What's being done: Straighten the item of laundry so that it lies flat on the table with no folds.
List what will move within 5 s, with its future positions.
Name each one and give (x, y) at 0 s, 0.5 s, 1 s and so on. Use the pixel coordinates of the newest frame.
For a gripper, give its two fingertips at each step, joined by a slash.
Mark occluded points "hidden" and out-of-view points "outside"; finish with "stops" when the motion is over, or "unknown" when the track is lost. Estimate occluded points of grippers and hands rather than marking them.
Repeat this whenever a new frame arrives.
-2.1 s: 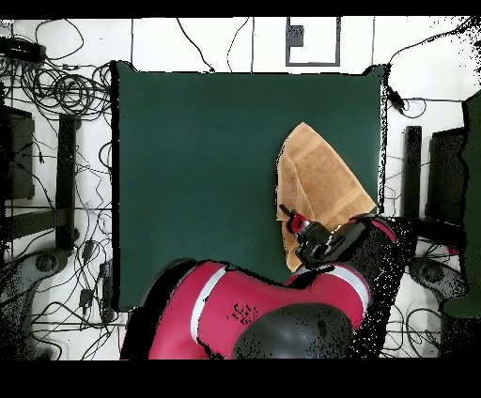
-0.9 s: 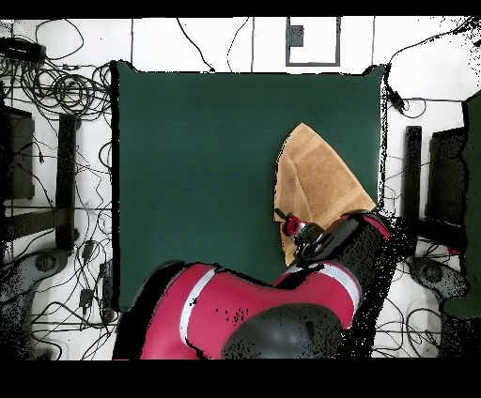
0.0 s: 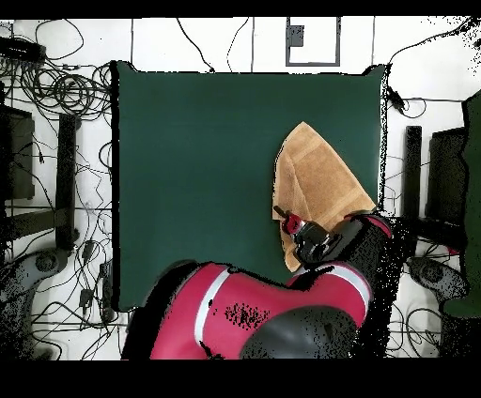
robot gripper: (274, 207)/(279, 211) (281, 201)/(284, 206) (280, 200)/(283, 205) (280, 200)/(283, 205) (278, 200)/(282, 205) (278, 199)/(282, 204) (277, 195)/(280, 200) (270, 194)/(274, 198) (255, 201)/(261, 202) (243, 207)/(251, 205) (249, 193)/(258, 195)

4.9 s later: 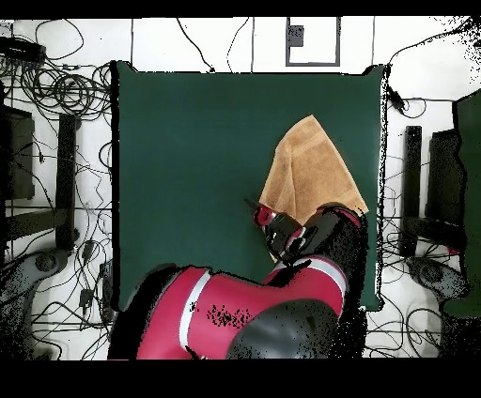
robot gripper: (245, 199)/(254, 201) (263, 167)/(275, 172) (269, 169)/(284, 172) (261, 188)/(277, 188) (257, 198)/(274, 193) (255, 200)/(272, 195) (256, 201)/(271, 197) (262, 203)/(271, 200) (271, 197)/(274, 198) (291, 172)/(294, 176) (291, 170)/(304, 173)

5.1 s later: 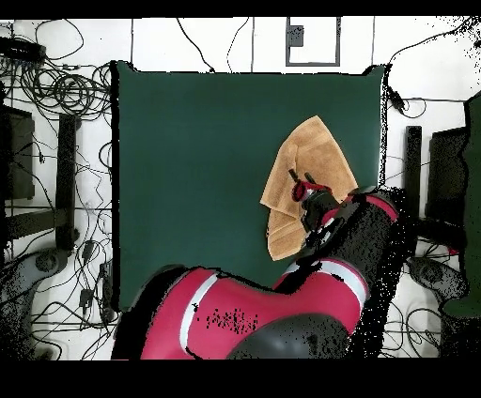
robot gripper: (290, 170)/(306, 173) (271, 197)/(286, 196) (268, 198)/(283, 197) (292, 166)/(305, 169) (329, 161)/(332, 166) (323, 182)/(337, 184) (314, 192)/(331, 192) (311, 193)/(327, 193) (316, 180)/(332, 184) (337, 157)/(356, 162) (325, 164)/(345, 165)

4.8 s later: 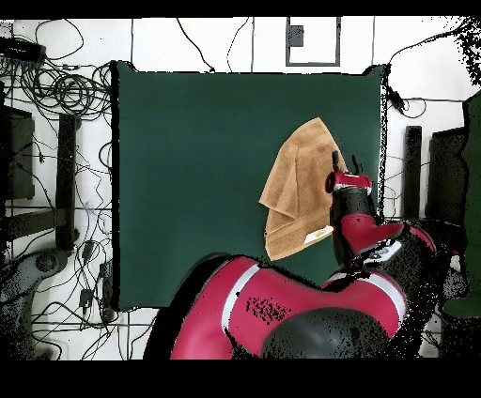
robot gripper: (334, 152)/(355, 155) (311, 183)/(330, 180) (296, 195)/(313, 193) (286, 199)/(301, 198) (273, 202)/(288, 200) (265, 181)/(281, 180) (269, 162)/(284, 163) (264, 171)/(280, 170) (258, 181)/(274, 179) (269, 150)/(284, 152) (281, 129)/(301, 129)

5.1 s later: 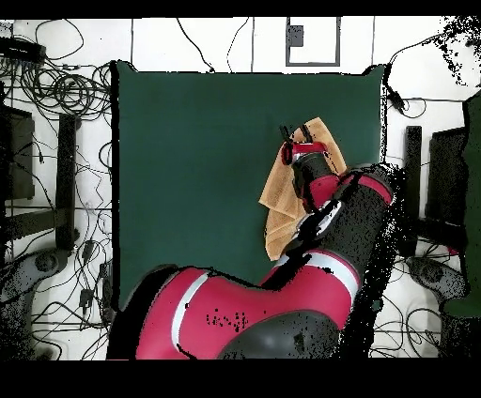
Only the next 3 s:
robot gripper: (283, 127)/(304, 126) (310, 164)/(331, 160) (323, 196)/(344, 192) (328, 212)/(346, 212) (327, 215)/(344, 218) (317, 211)/(335, 215) (306, 207)/(325, 210)

